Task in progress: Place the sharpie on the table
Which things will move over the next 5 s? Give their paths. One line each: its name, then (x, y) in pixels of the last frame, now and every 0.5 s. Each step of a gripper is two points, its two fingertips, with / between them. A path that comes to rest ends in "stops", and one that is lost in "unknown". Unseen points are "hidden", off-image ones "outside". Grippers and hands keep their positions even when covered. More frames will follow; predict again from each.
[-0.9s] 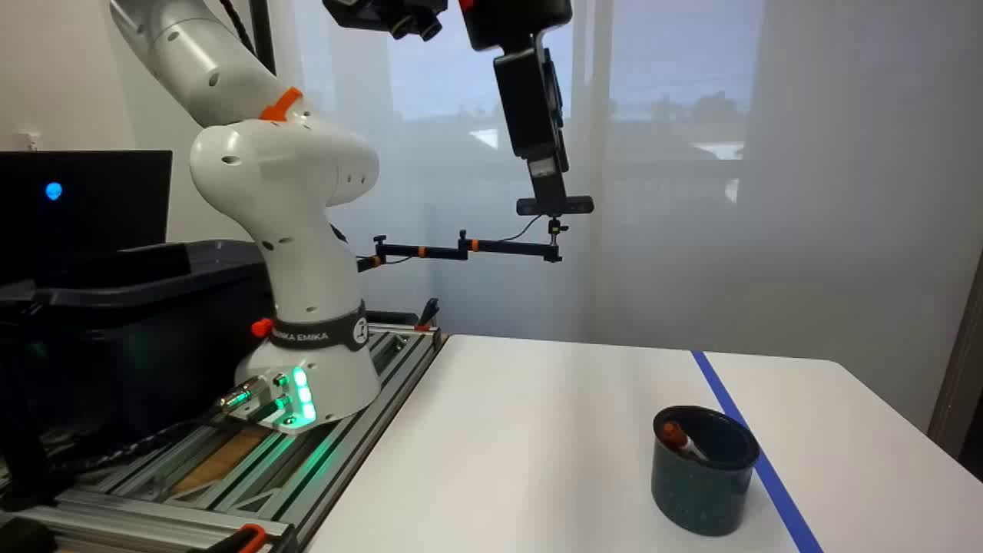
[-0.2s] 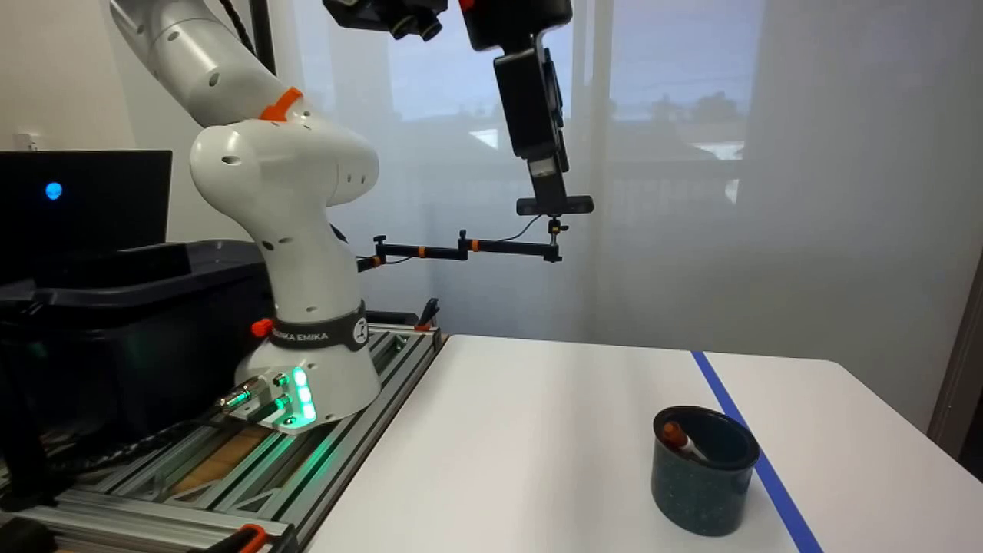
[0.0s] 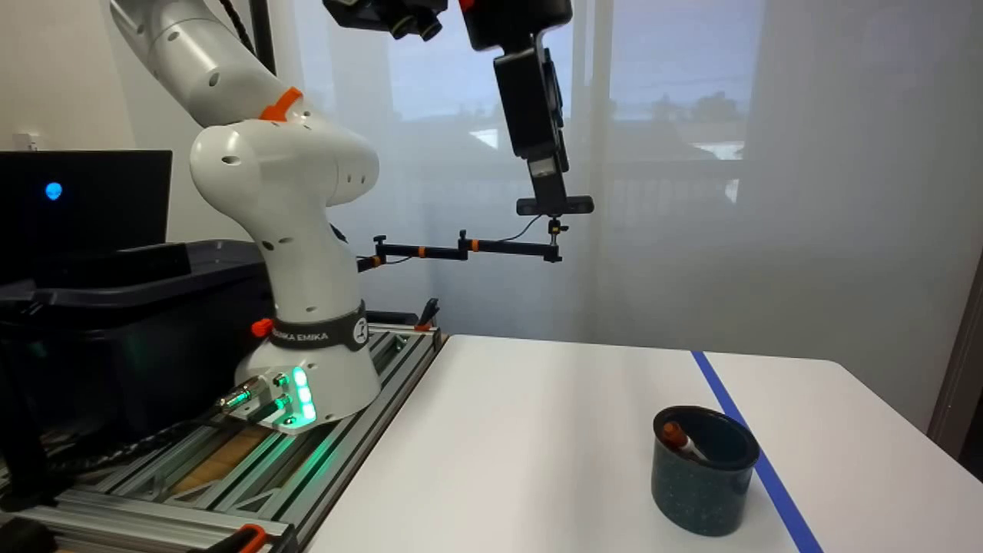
gripper: (552, 206)/(556, 177) (555, 237)/(558, 202) (614, 296)/(591, 251) (662, 313)/(620, 264) (687, 328)/(631, 279) (744, 362)/(674, 310) (768, 398)/(697, 342) (734, 401)/(692, 362) (716, 411)/(684, 375) (705, 434)/(678, 400) (701, 447)/(679, 419)

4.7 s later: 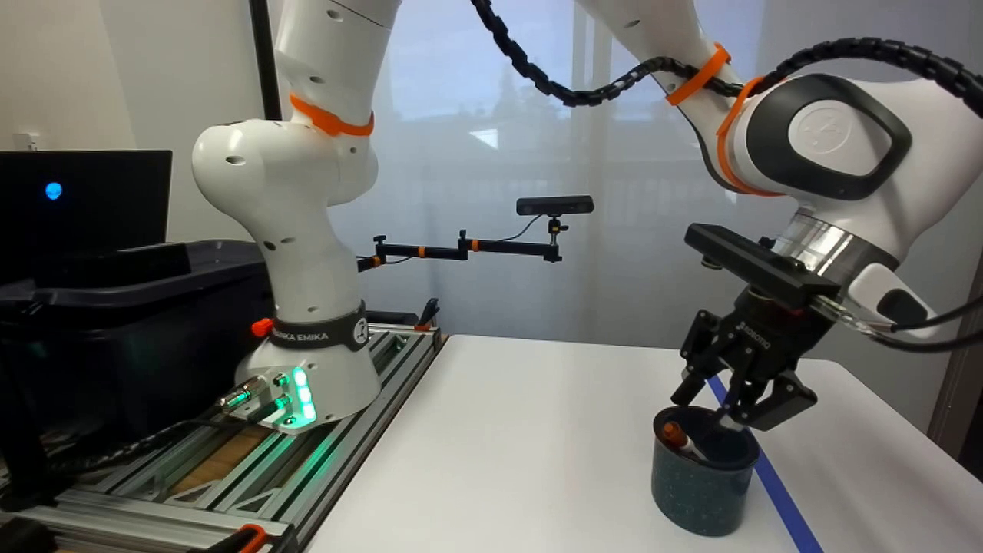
orange-capped marker: (700, 459) (700, 459) (700, 459) (700, 459) (701, 459) (703, 457) (720, 471) (738, 485) (725, 511) (680, 535) hidden
gripper: (706, 440)/(679, 408) (701, 449)/(678, 420) (698, 450)/(676, 423) (690, 445)/(679, 431) (691, 452)/(674, 430) (688, 445)/(679, 433) (702, 387)/(690, 376) (748, 422)/(731, 411) (705, 511)/(694, 496) (647, 540)/(640, 522) (612, 551)/(601, 513)

